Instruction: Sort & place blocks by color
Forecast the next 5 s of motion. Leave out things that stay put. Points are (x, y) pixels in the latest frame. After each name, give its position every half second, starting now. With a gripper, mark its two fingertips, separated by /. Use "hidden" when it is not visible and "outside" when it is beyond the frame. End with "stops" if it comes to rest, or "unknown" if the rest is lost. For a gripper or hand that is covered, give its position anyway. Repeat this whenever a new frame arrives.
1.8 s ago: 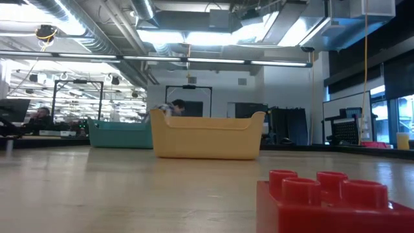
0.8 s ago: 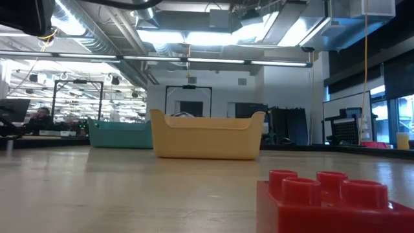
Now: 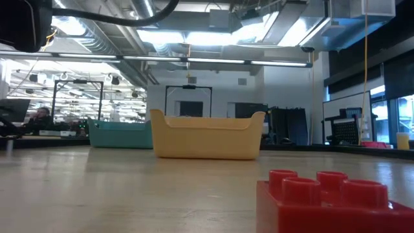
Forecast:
red toy brick: hidden hidden hidden hidden hidden hidden (17, 180) (52, 163) (52, 157) stops
robot's left gripper: outside outside outside outside outside outside outside (62, 146)/(73, 145) (69, 102)/(79, 94) (81, 62)/(63, 47) (92, 69)/(77, 57)

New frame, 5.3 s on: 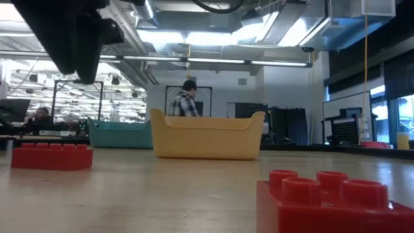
red toy brick: (52, 157) (52, 157) (51, 157) (50, 157) (49, 157) (89, 131) (129, 105) (144, 92) (142, 87) (129, 117) (120, 127)
robot's left gripper: (88, 82)/(69, 73) (74, 121)/(49, 118) (73, 142)/(49, 144) (68, 147)/(40, 149) (67, 168)/(40, 174) (75, 168)/(68, 170) (134, 128)/(142, 126) (164, 75)/(172, 72) (143, 88)/(150, 89) (131, 118)/(139, 118) (120, 131)/(129, 131)
robot's right gripper: outside outside outside outside outside outside outside outside/(305, 4) outside/(295, 5) (286, 10)/(286, 19) (283, 7)/(283, 16)

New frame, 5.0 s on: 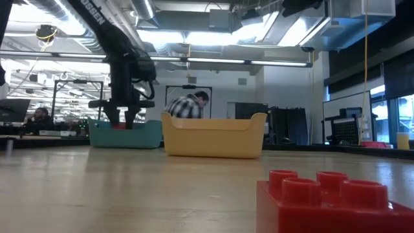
robot's left gripper: (120, 131)/(129, 131) (117, 135)/(128, 135) (127, 125)/(138, 124) (167, 73)/(175, 67) (184, 14)/outside (176, 21)/outside (172, 24)/outside (175, 25)/(159, 1) stops
robot's right gripper: (283, 7)/(283, 16) (283, 7)/(283, 16) (284, 8)/(284, 16) (303, 13)/(300, 25) outside/(344, 20) outside outside outside outside outside outside

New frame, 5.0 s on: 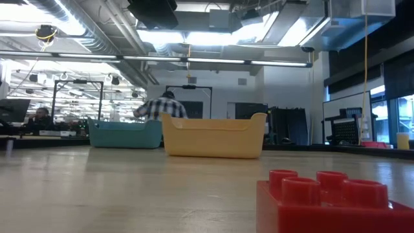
orange toy brick: hidden hidden hidden hidden (408, 120) (304, 56) (250, 59) hidden hidden hidden hidden
robot's left gripper: (175, 24)/(160, 0) (175, 24)/(160, 0) (179, 28)/(166, 6) (179, 29)/(167, 7) (178, 31)/(165, 10) (181, 54)/(179, 46) (171, 45)/(176, 42) (169, 46)/(176, 43) (170, 51)/(177, 48) (170, 53)/(177, 50) (166, 53)/(172, 50)
robot's right gripper: outside outside outside outside outside (306, 66)/(296, 69) (256, 67)/(254, 68) (237, 110)/(237, 110) (229, 143)/(229, 143) (229, 143)/(227, 141) (226, 93)/(225, 95)

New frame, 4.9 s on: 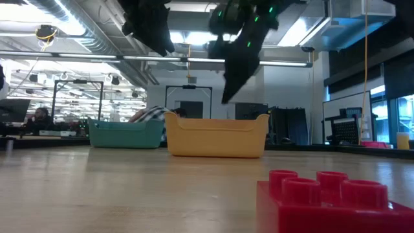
robot's left gripper: (167, 55)/(174, 52) (160, 41)/(156, 32) outside outside (251, 33)/outside (321, 60)/outside (302, 81)/(346, 29) (295, 159)/(345, 150) (289, 168)/(335, 167) (304, 162)/(358, 156) outside
robot's right gripper: (223, 107)/(222, 108) (255, 20)/(248, 30) outside outside outside outside stops

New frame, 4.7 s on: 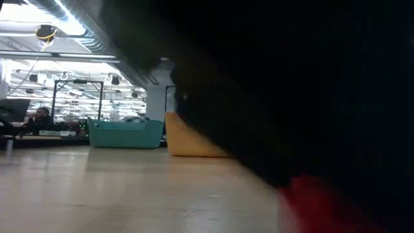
red toy brick: (346, 212) (340, 203) (334, 193) (282, 125) (214, 57) (171, 54) (147, 79) (148, 108) hidden hidden hidden
robot's left gripper: (322, 222)/outside outside outside (267, 137)/(291, 126) (216, 58)/(228, 51) (164, 54)/(172, 55) (144, 77)/(151, 79) (147, 113)/(153, 116) (144, 135)/(149, 138) (141, 132)/(149, 137) (143, 106)/(152, 110)

